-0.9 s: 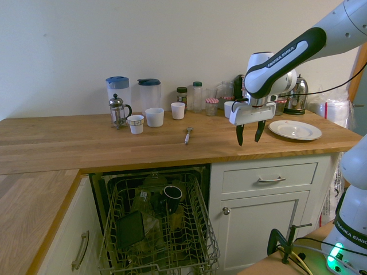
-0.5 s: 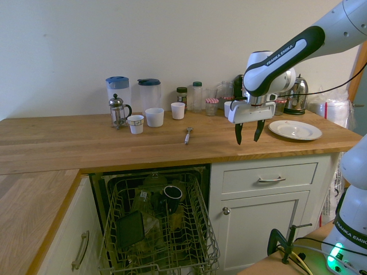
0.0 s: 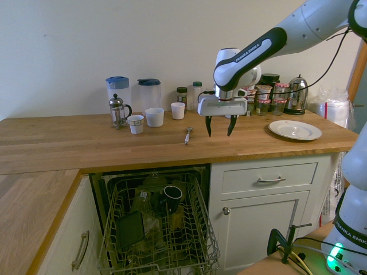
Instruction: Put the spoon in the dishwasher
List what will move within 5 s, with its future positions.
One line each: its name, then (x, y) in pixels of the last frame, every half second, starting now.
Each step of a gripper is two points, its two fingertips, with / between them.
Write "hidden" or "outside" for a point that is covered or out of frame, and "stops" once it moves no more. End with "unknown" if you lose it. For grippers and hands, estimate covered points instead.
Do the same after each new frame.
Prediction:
metal spoon with white handle: (188, 136) (188, 136) (188, 136) (188, 136) (188, 136) (188, 136) (193, 136) (192, 148) (191, 161) (190, 173) (188, 197)
robot gripper with black fingers: (210, 137)/(228, 136) (189, 128)/(207, 129) (185, 131)/(202, 132) (182, 134)/(199, 136) (183, 135)/(196, 136) (187, 135)/(193, 136) (192, 135)/(194, 135) (190, 146)/(192, 147) (189, 158)/(191, 158) (187, 170)/(190, 170) (186, 193)/(188, 193)

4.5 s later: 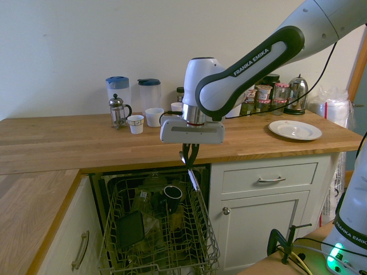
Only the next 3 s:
metal spoon with white handle: (190, 172) (188, 196) (186, 220) (183, 242) (182, 240) (178, 241) (178, 241)
robot gripper with black fingers: (188, 168)/(190, 168) (186, 192)/(188, 192) (184, 215)/(187, 215) (182, 237)/(185, 237) (181, 236)/(184, 236) (176, 233)/(188, 234) (171, 216)/(192, 217)

